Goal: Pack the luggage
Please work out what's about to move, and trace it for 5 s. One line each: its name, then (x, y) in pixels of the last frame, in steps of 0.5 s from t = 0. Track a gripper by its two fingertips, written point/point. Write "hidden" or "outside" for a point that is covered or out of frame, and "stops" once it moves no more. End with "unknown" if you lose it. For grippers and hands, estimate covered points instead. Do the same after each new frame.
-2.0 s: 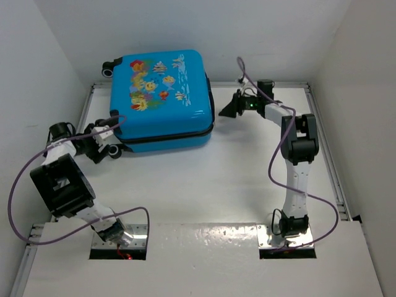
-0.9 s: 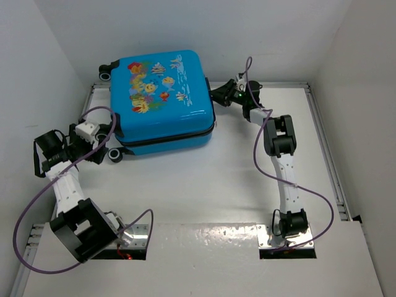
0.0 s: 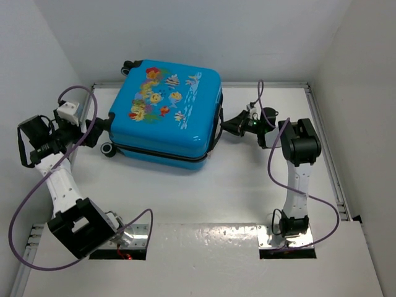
blue suitcase with fish print: (166, 114) (179, 119) (177, 120) stops
robot's left gripper: (81, 123)/(100, 130) (74, 121)/(92, 124) (93, 135)/(103, 120) (109, 131)/(113, 112) (115, 120)/(116, 111) stops
robot's right gripper: (222, 125)/(222, 126) (236, 132)/(237, 133) (230, 147)/(231, 148) (226, 141)/(227, 141) (226, 140)/(227, 140) (249, 138)/(253, 137) (224, 169)/(227, 165) (209, 174)/(211, 169) (208, 174)/(210, 169) (208, 175)/(208, 175) (212, 171)/(212, 171)

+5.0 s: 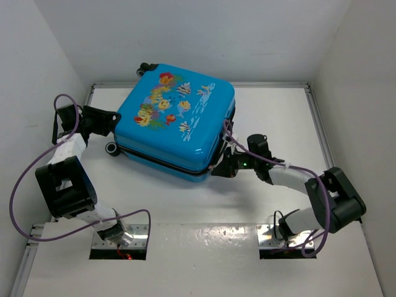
blue suitcase with fish print: (174, 122) (174, 122) (174, 122) (174, 122) (174, 122) (171, 121) (167, 120) (164, 113) (162, 108) stops
robot's left gripper: (114, 123)/(115, 113) (114, 123)/(115, 113) (114, 123)/(115, 113) (114, 123)/(115, 113) (113, 123)/(114, 113) (110, 128)/(112, 118) (105, 117)/(109, 107) (104, 100)/(108, 92) (108, 89)/(112, 82) (101, 88)/(110, 79) (63, 98)/(80, 87)
robot's right gripper: (212, 172)/(212, 171) (210, 172)/(211, 171) (209, 171)/(210, 170) (208, 171)/(209, 170) (209, 171)/(209, 171) (224, 151)/(224, 151) (229, 127)/(229, 127) (230, 109)/(230, 109) (220, 96)/(220, 96) (217, 102)/(222, 99) (260, 100)/(278, 92)

